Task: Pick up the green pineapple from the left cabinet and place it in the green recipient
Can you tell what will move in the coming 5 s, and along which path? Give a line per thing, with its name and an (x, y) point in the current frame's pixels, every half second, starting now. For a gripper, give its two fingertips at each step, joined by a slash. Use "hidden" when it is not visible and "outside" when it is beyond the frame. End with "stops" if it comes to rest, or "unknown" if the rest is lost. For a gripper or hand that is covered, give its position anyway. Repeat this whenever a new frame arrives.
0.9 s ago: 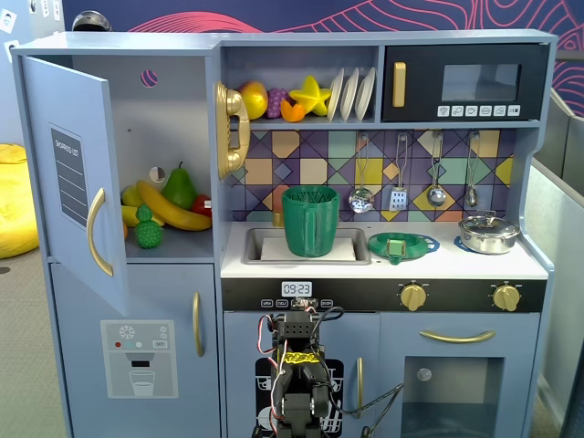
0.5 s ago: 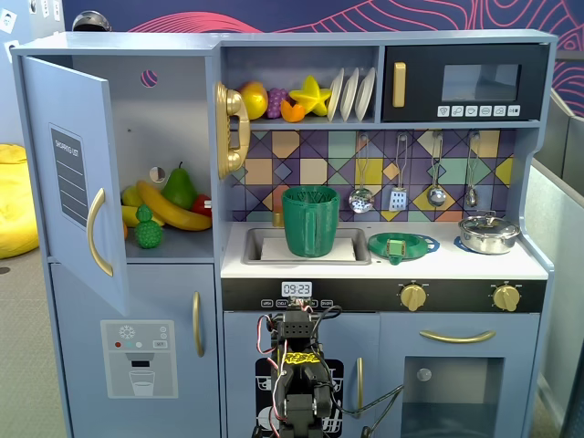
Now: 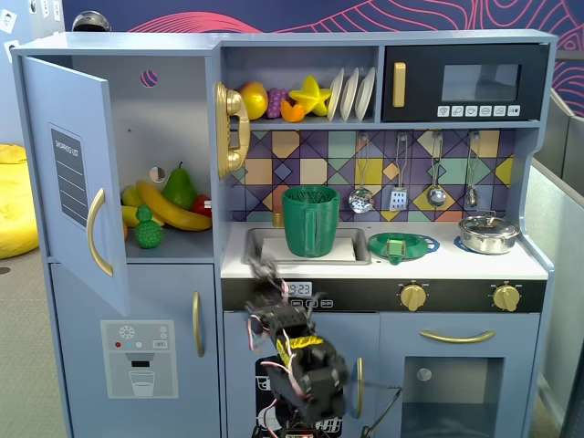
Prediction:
green toy pineapple: (148, 229) (148, 229) (148, 229) (148, 229) (147, 228) (146, 227) (146, 227) (146, 226) (155, 225) (199, 209) hidden
gripper: (263, 316)/(262, 317) (190, 244)/(180, 248) (179, 243)/(154, 251) (180, 239)/(154, 248) (177, 226)/(146, 235) (164, 230)/(135, 240) (166, 228)/(137, 238) (159, 228)/(138, 234) (160, 225)/(152, 229) (202, 202)/(194, 208) (291, 183)/(281, 186)

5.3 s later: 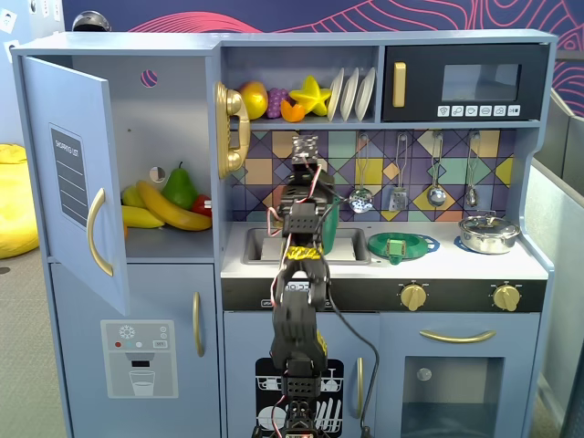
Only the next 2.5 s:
gripper: (322, 169)/(312, 170) (322, 179)/(311, 180) (318, 183)/(300, 185) (308, 210)/(290, 213) (316, 328)/(302, 327) (314, 395)/(309, 395)

